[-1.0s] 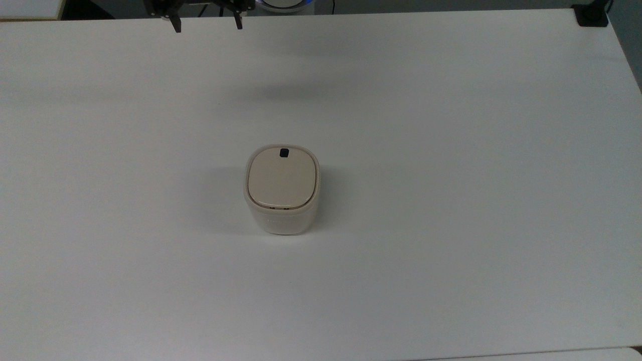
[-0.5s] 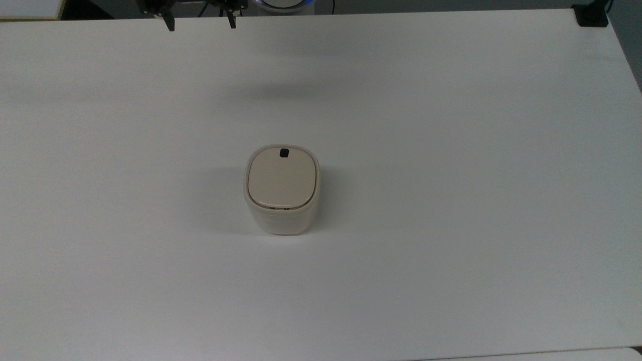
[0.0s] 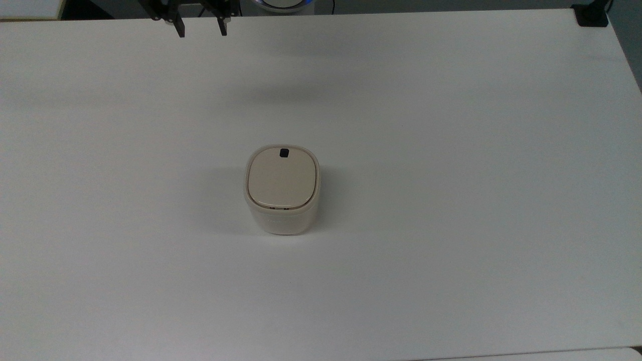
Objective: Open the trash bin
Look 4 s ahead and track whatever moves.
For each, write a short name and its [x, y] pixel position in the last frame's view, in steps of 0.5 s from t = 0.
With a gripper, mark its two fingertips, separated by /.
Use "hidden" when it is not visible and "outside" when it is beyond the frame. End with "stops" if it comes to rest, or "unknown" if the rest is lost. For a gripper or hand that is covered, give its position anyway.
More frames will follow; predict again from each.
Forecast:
black robot gripper: [182, 36]/[224, 35] [208, 81]/[221, 81] [241, 135]/[246, 135] [270, 167]/[275, 167] [280, 173]/[285, 173] [284, 173]/[289, 173] [270, 145]/[277, 144] [212, 69]/[258, 66] [182, 31]/[244, 28]

